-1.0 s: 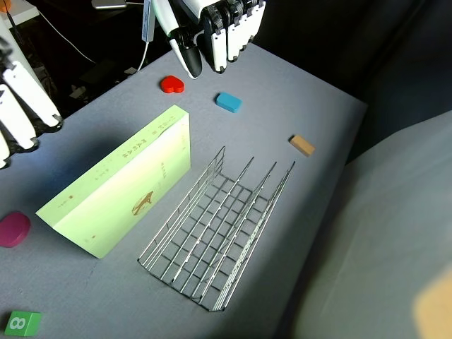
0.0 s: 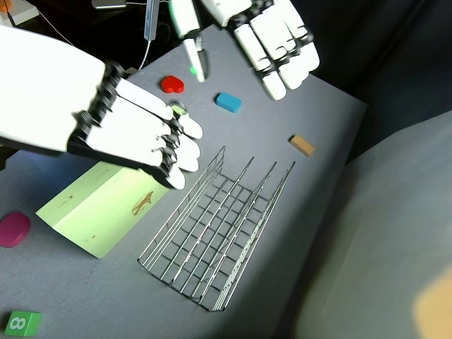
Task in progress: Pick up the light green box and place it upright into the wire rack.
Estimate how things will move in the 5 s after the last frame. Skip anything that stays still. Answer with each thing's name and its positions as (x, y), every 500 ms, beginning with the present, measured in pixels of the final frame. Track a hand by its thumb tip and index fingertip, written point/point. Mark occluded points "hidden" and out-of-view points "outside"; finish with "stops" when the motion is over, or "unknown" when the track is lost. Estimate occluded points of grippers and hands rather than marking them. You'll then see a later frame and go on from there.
light green box: (121, 181) (121, 181) (121, 181) (121, 181) (123, 182) (125, 185) (114, 162) (149, 157) (175, 157) (185, 171) (191, 184)
left white robot hand: (95, 117)/(201, 134) (104, 125)/(202, 140) (113, 134)/(203, 145) (119, 141)/(203, 150) (129, 148)/(182, 154) (129, 148)/(165, 153) (109, 109)/(168, 126) (139, 108)/(209, 113) (164, 114)/(237, 109) (176, 136)/(240, 132) (184, 152)/(240, 148)
right white robot hand: (202, 81)/(279, 98) (213, 76)/(284, 95) (223, 72)/(290, 92) (231, 70)/(295, 89) (231, 70)/(295, 89) (232, 70)/(295, 89) (232, 70)/(295, 88) (232, 69)/(296, 87) (232, 69)/(295, 88) (231, 69)/(294, 88) (226, 71)/(288, 92)

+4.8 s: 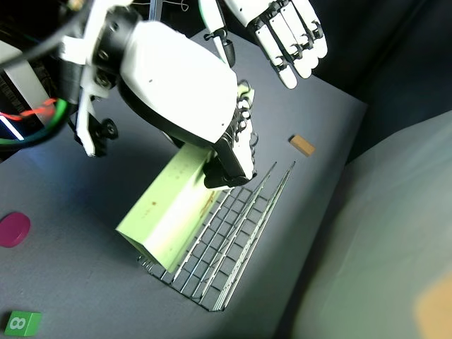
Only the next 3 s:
light green box: (191, 180) (192, 189) (193, 198) (194, 204) stops
left white robot hand: (182, 148)/(241, 143) (186, 158)/(239, 155) (190, 167)/(238, 166) (190, 173)/(241, 173) (186, 169)/(256, 170) (160, 156)/(260, 157) (78, 159)/(188, 150)
right white robot hand: (230, 69)/(292, 88) (219, 74)/(280, 96) (207, 78)/(268, 105) (196, 84)/(257, 113) (186, 87)/(246, 119) (179, 85)/(240, 120) (169, 93)/(231, 125)

